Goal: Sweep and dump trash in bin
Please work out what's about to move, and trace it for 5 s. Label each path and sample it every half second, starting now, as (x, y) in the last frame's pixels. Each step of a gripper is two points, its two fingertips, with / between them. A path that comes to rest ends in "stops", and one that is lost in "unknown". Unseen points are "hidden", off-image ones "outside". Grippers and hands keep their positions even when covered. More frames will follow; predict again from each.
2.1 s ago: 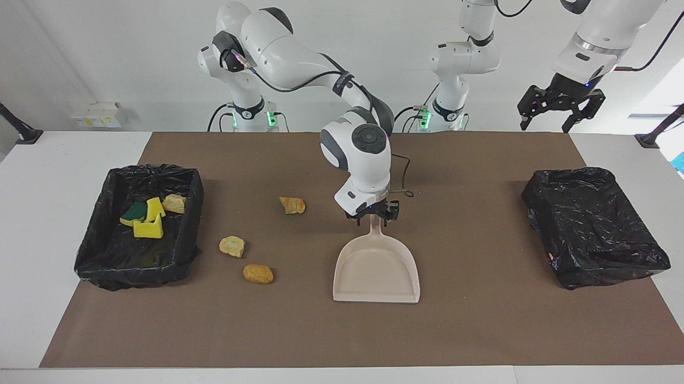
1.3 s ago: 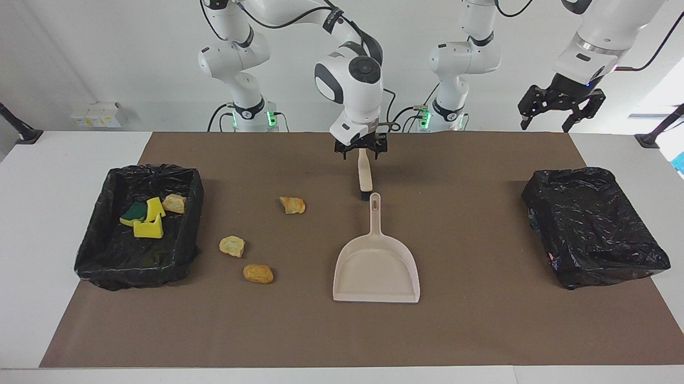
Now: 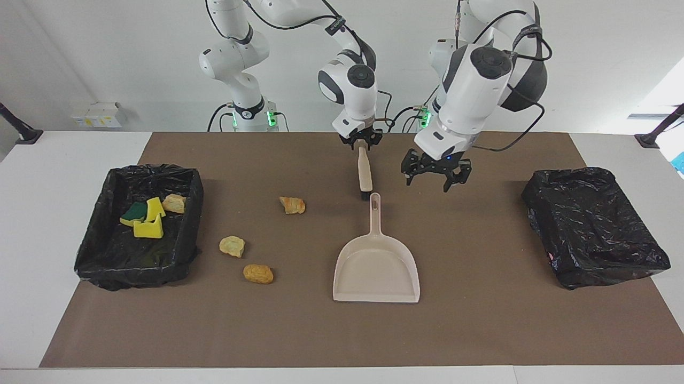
pale pink dustpan: (376, 263) (376, 263) (376, 263) (376, 263) (374, 257) (382, 236) (399, 205) (389, 195) (378, 196) (375, 198) (374, 199)
beige hand brush with black bristles: (364, 172) (362, 170) (327, 170) (295, 179) (236, 209) (229, 225) (270, 223) (296, 217) (249, 240) (224, 258) (277, 247)
pale yellow bread chunk: (232, 246) (232, 246) (232, 246) (232, 246) (232, 246) (252, 243) (289, 238) (315, 232) (323, 230) stops
golden brown bread roll: (258, 274) (258, 274) (258, 274) (258, 274) (258, 274) (258, 274) (258, 274) (258, 274) (258, 274) (258, 274) (299, 258)
robot's left gripper: (409, 183)/(443, 189) (355, 202)/(386, 208) (353, 208)/(381, 213) (356, 209)/(380, 213) (378, 205)/(387, 209) (430, 182)/(439, 189) (450, 162)/(457, 170) (432, 168)/(437, 175) (423, 169)/(427, 177) stops
robot's right gripper: (353, 148)/(369, 149) (358, 147)/(365, 148) (321, 143)/(329, 145) (267, 160)/(275, 161) (216, 187)/(224, 187) (215, 205)/(223, 205) (261, 199)/(268, 197) (293, 187)/(300, 184) (236, 212)/(245, 211) (223, 233)/(232, 231) (257, 223)/(265, 220)

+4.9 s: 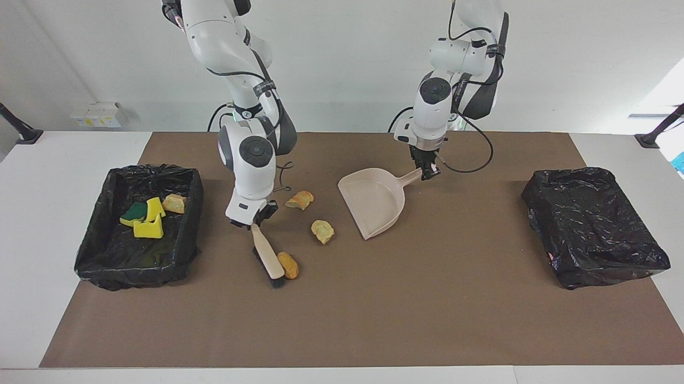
pale pink dustpan: (374, 199) (374, 199) (374, 199) (374, 200) (374, 201) (374, 201) (374, 201) (375, 202) (378, 203) (389, 212) (405, 225)
beige hand brush with black bristles: (267, 254) (305, 229) (342, 208) (314, 200) (295, 194) (277, 185) (304, 191) (333, 192) (351, 188) (352, 175) (347, 158)
orange striped croissant piece: (300, 199) (300, 199) (300, 199) (300, 199) (300, 199) (300, 199) (313, 198) (343, 198) (361, 195) (372, 206) (380, 222)
pale yellow bread chunk: (322, 230) (326, 224) (348, 199) (353, 195) (355, 193) (355, 193) (355, 193) (359, 193) (373, 195) (385, 204) (395, 216)
golden brown bread roll: (287, 265) (328, 242) (364, 217) (369, 199) (371, 192) (371, 192) (371, 192) (375, 193) (388, 195) (402, 203) (415, 214)
robot's left gripper: (418, 172)/(424, 179) (418, 172)/(424, 179) (418, 172)/(424, 179) (418, 172)/(424, 179) (418, 172)/(424, 179) (418, 173)/(424, 179) (419, 173)/(424, 179) (419, 173)/(424, 179) (420, 173)/(427, 180) (417, 175)/(425, 181) (432, 183)/(441, 187)
robot's right gripper: (248, 228)/(256, 226) (291, 208)/(297, 205) (335, 183)/(341, 179) (315, 173)/(322, 171) (280, 164)/(288, 164) (280, 159)/(287, 160) (308, 167)/(315, 168) (333, 168)/(340, 167) (343, 162)/(350, 160) (326, 141)/(334, 140) (339, 128)/(347, 128)

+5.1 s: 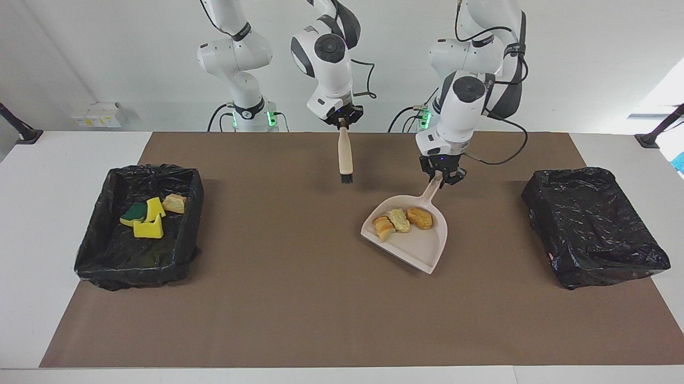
pale pink dustpan: (409, 228) (459, 232) (518, 231) (581, 217) (625, 194) (629, 180) (630, 187) (639, 193) (652, 192) (639, 193) (581, 202)
beige hand brush with black bristles: (345, 153) (354, 159) (363, 163) stops
orange striped croissant piece: (383, 227) (428, 236) (483, 242) (549, 231) (591, 206) (590, 184) (588, 184) (582, 195) (571, 203) (568, 206) hidden
pale yellow bread chunk: (399, 220) (444, 224) (498, 227) (557, 214) (600, 190) (607, 172) (609, 177) (603, 190) (591, 200) hidden hidden
golden brown bread roll: (419, 218) (463, 219) (515, 217) (571, 202) (615, 179) (630, 167) (635, 178) (619, 204) (588, 233) (579, 242) (579, 242)
robot's left gripper: (443, 185)/(453, 189) (478, 180)/(490, 183) (522, 171)/(534, 173) (579, 148)/(592, 149) (611, 134)/(623, 135) (642, 117)/(655, 120) (672, 131)/outside outside outside (675, 131)/outside (553, 144)/(567, 147)
robot's right gripper: (341, 132)/(348, 131) (352, 140)/(359, 139) (354, 144)/(367, 144) (341, 138)/(368, 138) (314, 135)/(344, 132) (284, 140)/(316, 134) (278, 141)/(310, 135) (232, 149)/(266, 145) (175, 154)/(210, 150) (150, 144)/(187, 143) (164, 141)/(201, 140)

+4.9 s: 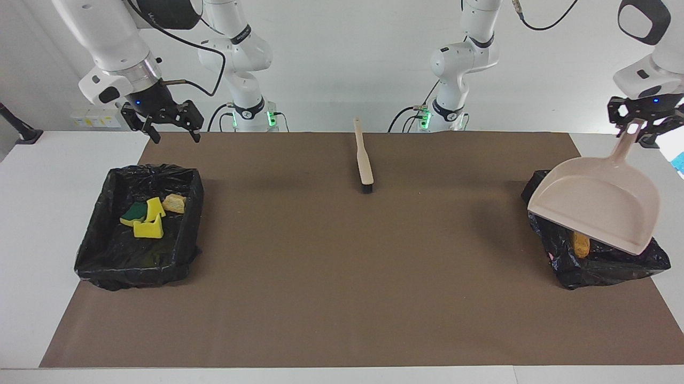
pale pink dustpan: (597, 199) (494, 214) (420, 225) (369, 240) stops
robot's left gripper: (570, 142)/(584, 145) (442, 159)/(454, 161) (378, 179)/(389, 181) (361, 192)/(371, 193) (359, 193)/(369, 193) (358, 193)/(383, 193) (412, 192)/(441, 189) (469, 177)/(500, 176) (504, 155)/(536, 156) (518, 123)/(555, 122) (518, 120)/(555, 120)

